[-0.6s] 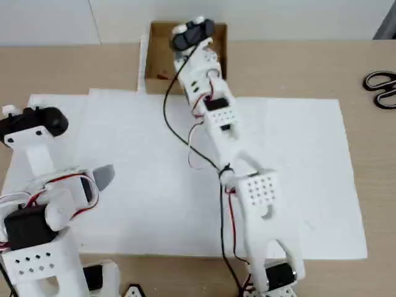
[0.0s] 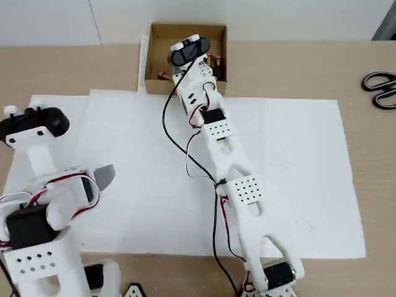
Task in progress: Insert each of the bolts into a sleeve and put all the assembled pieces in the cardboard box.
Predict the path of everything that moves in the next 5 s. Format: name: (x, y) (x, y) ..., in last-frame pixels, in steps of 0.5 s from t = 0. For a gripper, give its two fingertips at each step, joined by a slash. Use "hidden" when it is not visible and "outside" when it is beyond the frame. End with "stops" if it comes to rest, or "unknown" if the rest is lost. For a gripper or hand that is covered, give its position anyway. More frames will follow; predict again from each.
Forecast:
left gripper: (69, 172)/(113, 165) (66, 169)/(111, 160) (62, 165)/(108, 156) (58, 162)/(106, 152) (47, 166)/(102, 161) (52, 162)/(104, 155) (71, 162)/(113, 157) (76, 168)/(117, 163) (81, 174)/(120, 169) (84, 178)/(123, 173) (84, 178)/(123, 173)
right gripper: (181, 64)/(196, 59) (210, 45)/(233, 41) (239, 25)/(270, 22) (268, 5)/(307, 4) outside (295, 161)/(328, 163) (269, 172)/(295, 171) (266, 177)/(292, 177) (263, 181)/(288, 182) (262, 184)/(286, 186) (262, 184)/(286, 186)

